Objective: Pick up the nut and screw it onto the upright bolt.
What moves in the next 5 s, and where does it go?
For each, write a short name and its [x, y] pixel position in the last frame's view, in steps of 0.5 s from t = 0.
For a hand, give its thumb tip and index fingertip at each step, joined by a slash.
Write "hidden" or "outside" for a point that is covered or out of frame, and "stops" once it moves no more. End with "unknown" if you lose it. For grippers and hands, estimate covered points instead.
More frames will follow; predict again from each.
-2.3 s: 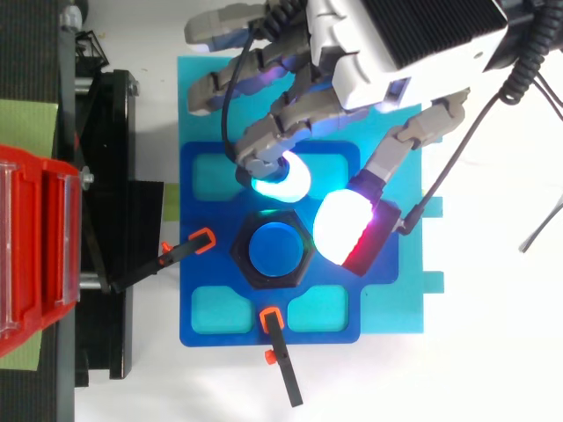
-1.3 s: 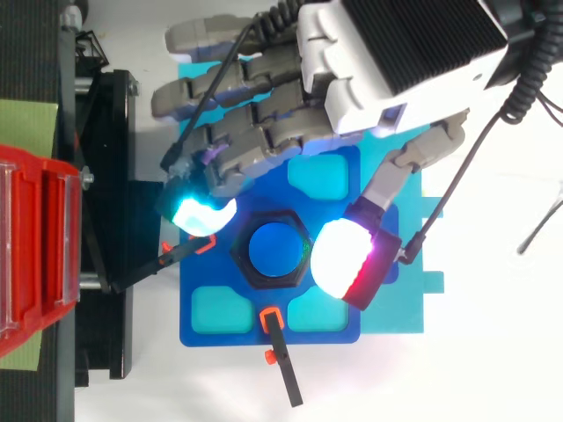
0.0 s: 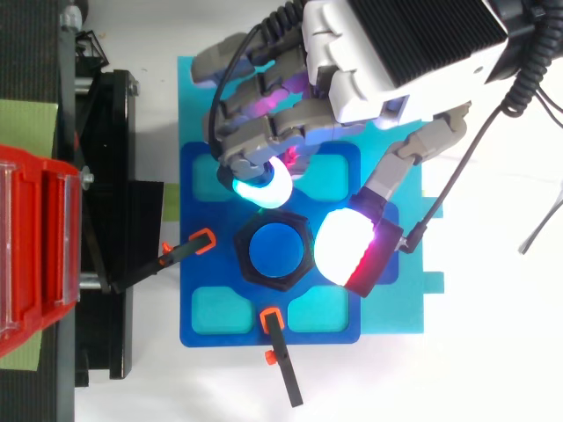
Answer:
robot hand with glowing fingertips: [333, 264]/[270, 194] [336, 275]/[248, 206] [339, 286]/[227, 217] [338, 293]/[220, 223] [336, 297]/[224, 224] [336, 291]/[239, 216] [337, 278]/[261, 200] [338, 268]/[271, 197] [351, 251]/[244, 181] [348, 259]/[214, 195] [340, 275]/[213, 217]

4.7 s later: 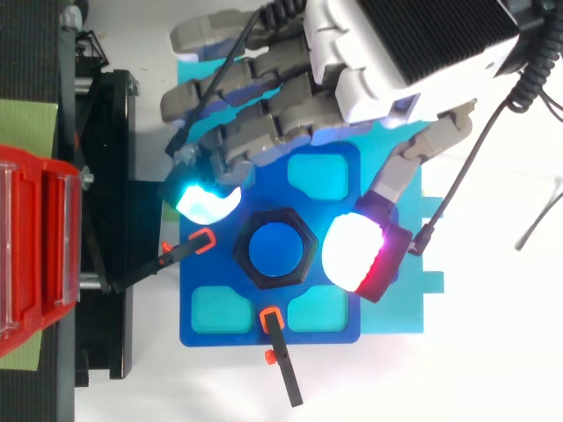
robot hand with glowing fingertips: [341, 270]/[209, 210] [339, 278]/[216, 222] [336, 279]/[222, 224] [337, 270]/[248, 209] [338, 262]/[275, 195] [339, 265]/[261, 198] [339, 270]/[237, 205] [340, 275]/[227, 210] [340, 276]/[238, 209] [340, 271]/[249, 201] [343, 265]/[250, 195]

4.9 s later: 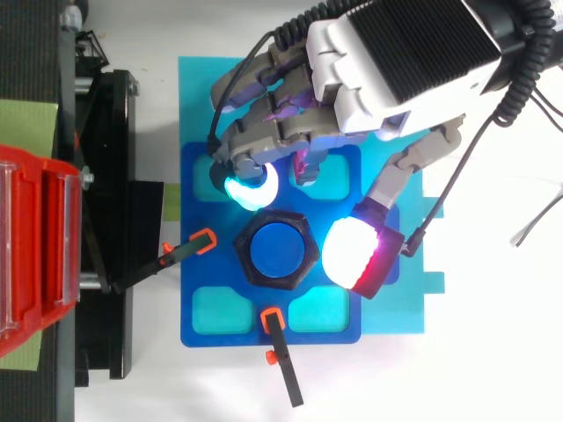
robot hand with glowing fingertips: [340, 267]/[256, 197] [351, 256]/[226, 189] [387, 223]/[252, 148] [424, 190]/[287, 106] outside outside [561, 145]/[493, 62] stops

